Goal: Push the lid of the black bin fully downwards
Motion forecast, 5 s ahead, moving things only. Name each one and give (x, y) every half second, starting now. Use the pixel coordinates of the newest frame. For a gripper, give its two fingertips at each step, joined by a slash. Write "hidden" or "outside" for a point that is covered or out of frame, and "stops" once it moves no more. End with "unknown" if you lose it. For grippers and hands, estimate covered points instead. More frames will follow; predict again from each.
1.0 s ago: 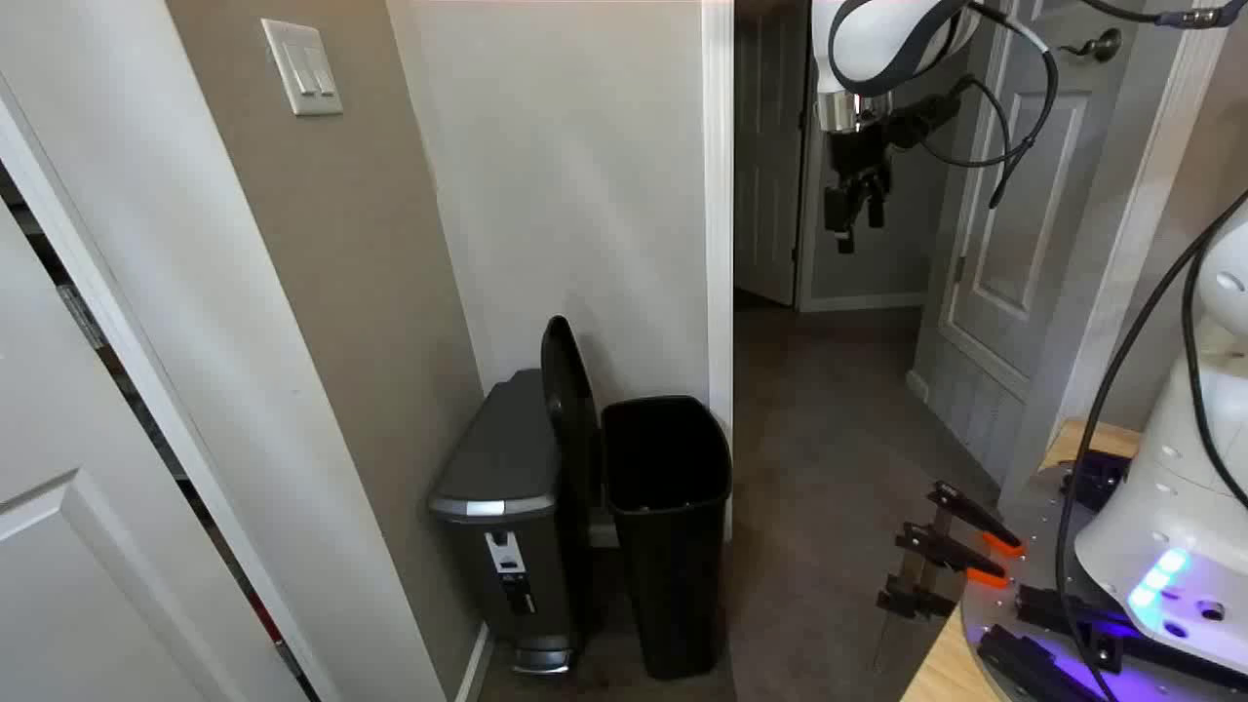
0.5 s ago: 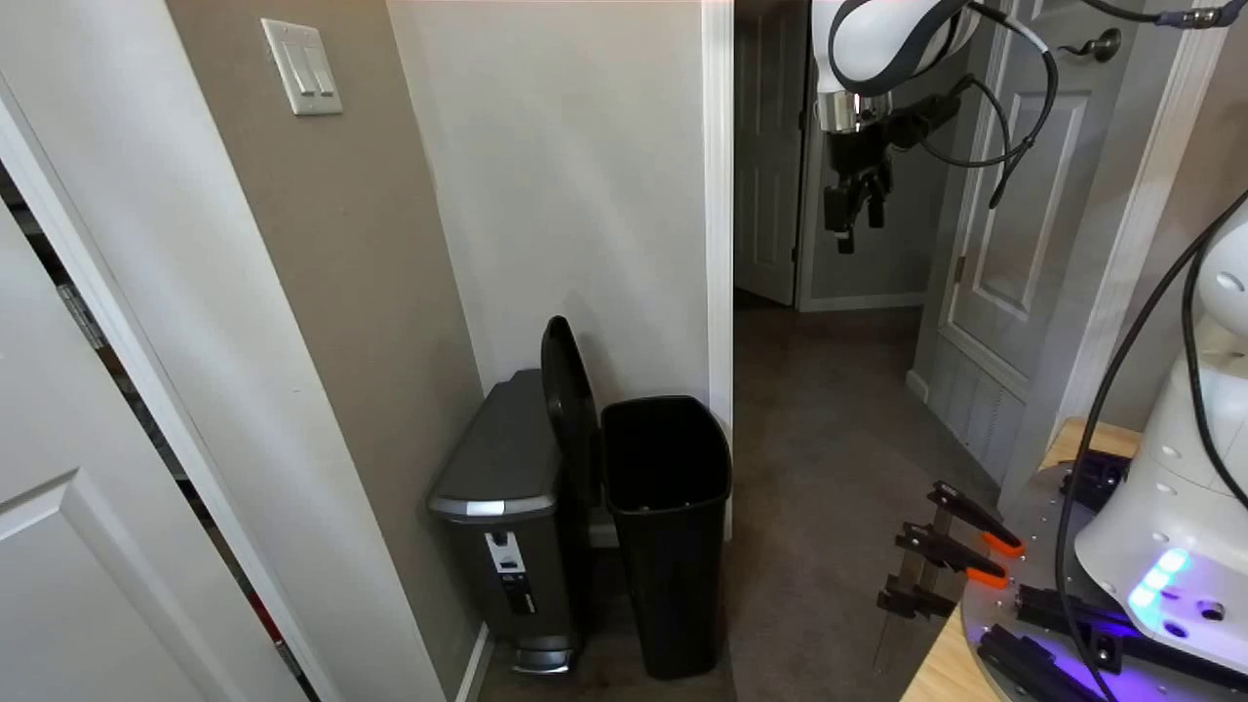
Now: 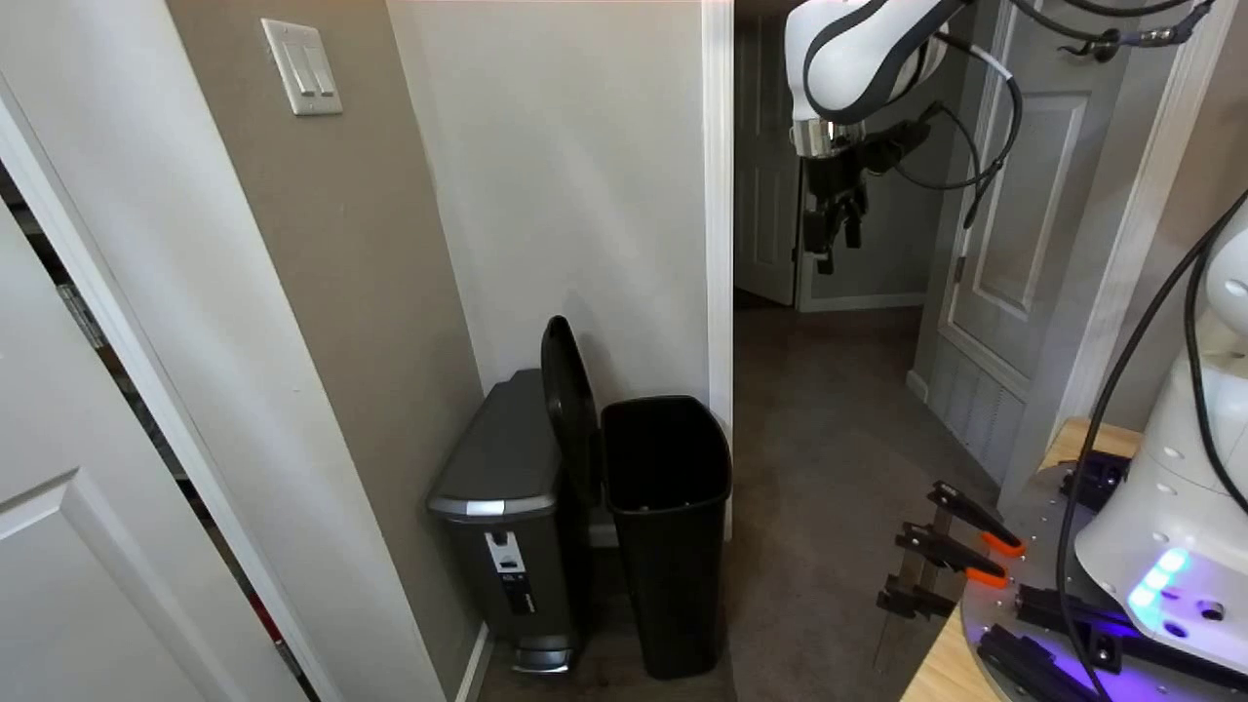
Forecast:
gripper: (856, 247)/(829, 271) (783, 294)/(750, 312) (715, 316)/(674, 325) (712, 319)/(670, 328) (710, 319)/(669, 329) (645, 336)/(604, 347) (584, 351)/(543, 364) (573, 347)/(532, 362) (577, 347)/(537, 365) (594, 326)/(555, 348) (614, 310)/(579, 339)

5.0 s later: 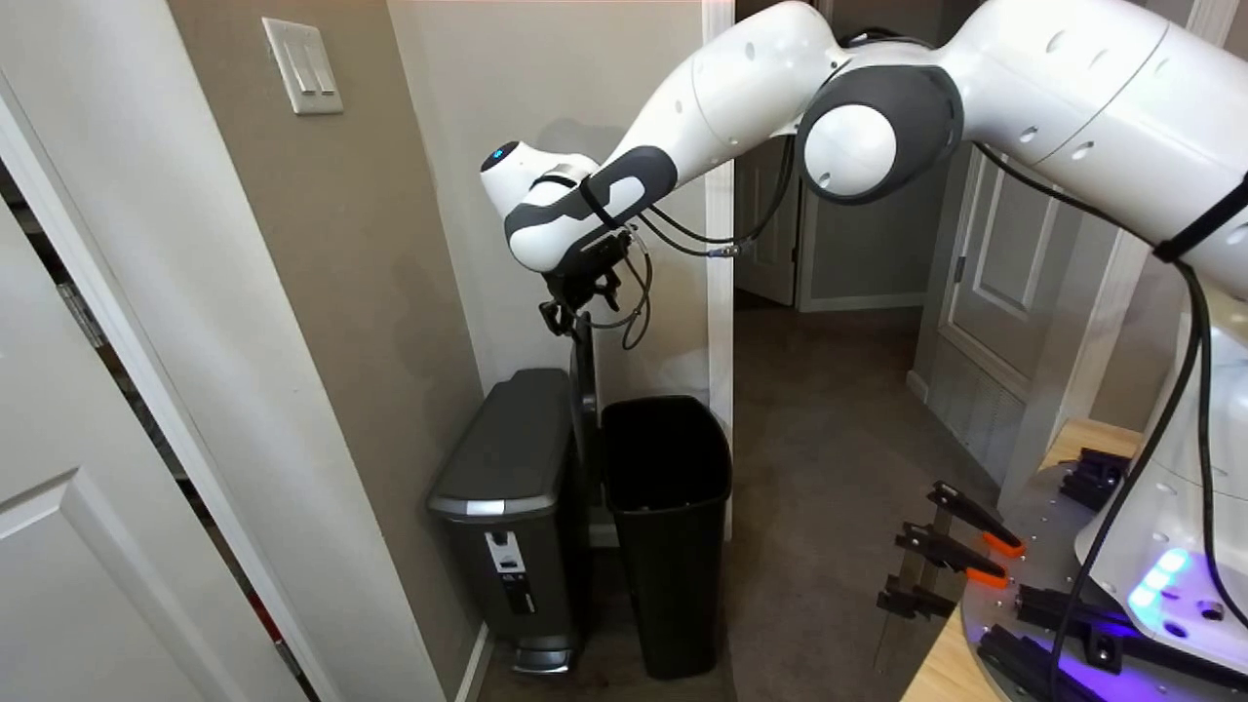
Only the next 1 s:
black bin lid: (587, 408) (636, 416) (665, 450)
gripper: (614, 310)/(579, 339) (669, 312)/(640, 351) (687, 316)/(664, 359)

